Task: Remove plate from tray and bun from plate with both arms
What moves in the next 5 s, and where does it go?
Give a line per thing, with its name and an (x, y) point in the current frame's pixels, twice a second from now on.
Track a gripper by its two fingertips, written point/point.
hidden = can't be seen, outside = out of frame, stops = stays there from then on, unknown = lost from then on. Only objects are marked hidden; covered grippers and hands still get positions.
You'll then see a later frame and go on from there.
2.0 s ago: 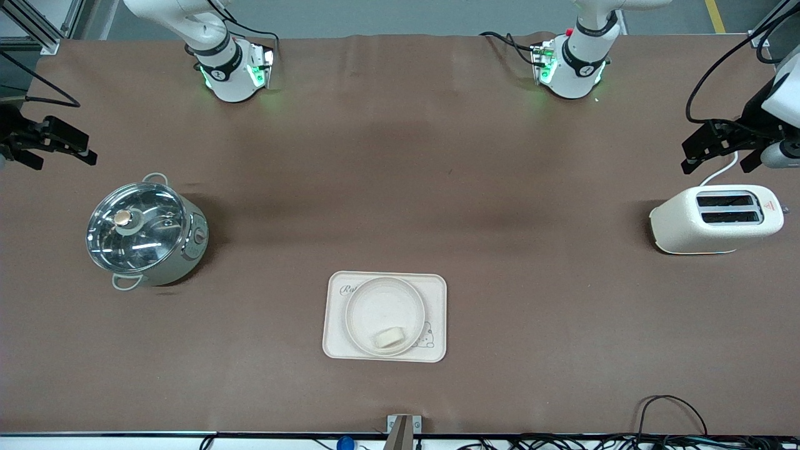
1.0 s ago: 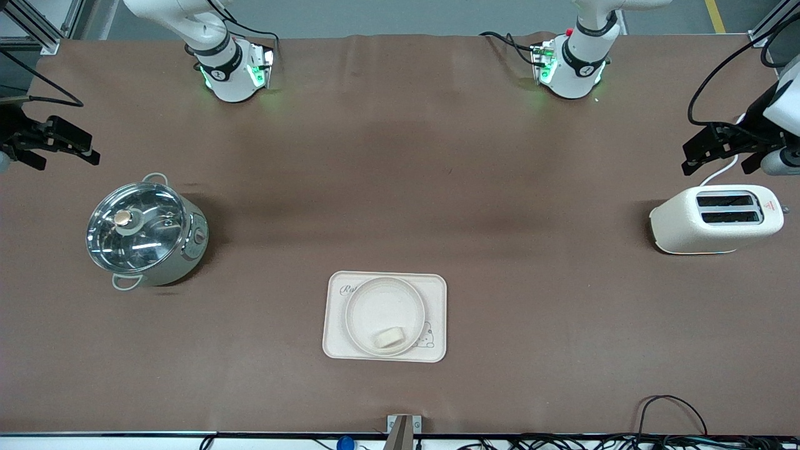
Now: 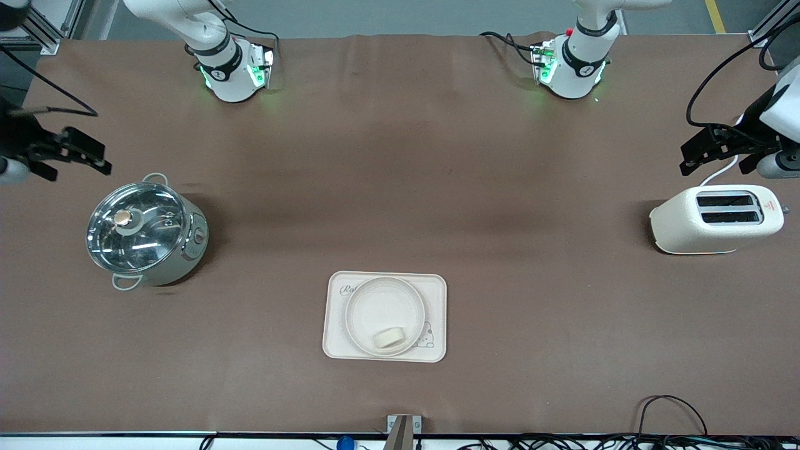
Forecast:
round cream plate: (385, 315) (385, 315) (385, 315) (385, 315) (385, 315) (385, 315) (386, 312) (391, 296) (398, 246) (394, 215) (394, 215)
small white bun: (390, 337) (390, 337) (390, 337) (390, 337) (390, 337) (390, 337) (392, 333) (398, 317) (405, 267) (402, 234) (401, 234)
robot's right gripper: (58, 176)/(108, 170) (172, 258)/(213, 250) (274, 295)/(308, 288) (319, 310)/(345, 307) (337, 315)/(355, 314) (343, 314)/(353, 313) (349, 314)/(350, 314) (353, 304)/(354, 304) (360, 253)/(361, 253) (359, 219)/(360, 218) (352, 220)/(361, 218)

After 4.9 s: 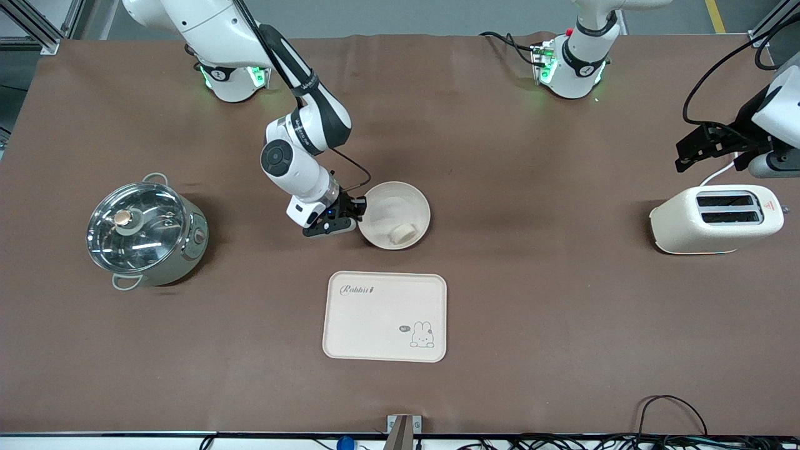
small white bun: (401, 234) (401, 234) (401, 234) (401, 234) hidden hidden hidden hidden hidden hidden (591, 280)
robot's left gripper: (680, 167)/(734, 166) (626, 156)/(678, 160) (479, 181)/(523, 190) (418, 218)/(455, 220) (390, 221)/(422, 214) (386, 229)/(416, 224) (391, 230)/(399, 228) (412, 231)/(415, 230) (513, 260)/(516, 260) (595, 281)/(598, 281) (581, 273)/(597, 275)
robot's right gripper: (354, 220)/(359, 218) (327, 234)/(356, 228) (192, 225)/(235, 220) (75, 194)/(123, 188) (28, 154)/(80, 149) (26, 155)/(80, 151) (25, 168)/(79, 164) (25, 169)/(80, 165) (28, 171)/(82, 167) stops

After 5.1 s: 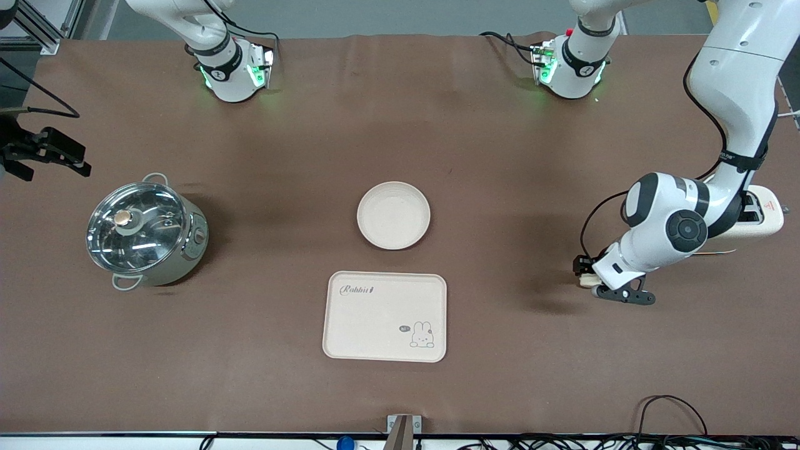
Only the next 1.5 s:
robot's left gripper: (578, 273)/(601, 276) (606, 278)/(648, 284) (645, 244)/(697, 250) (694, 197)/(752, 200)

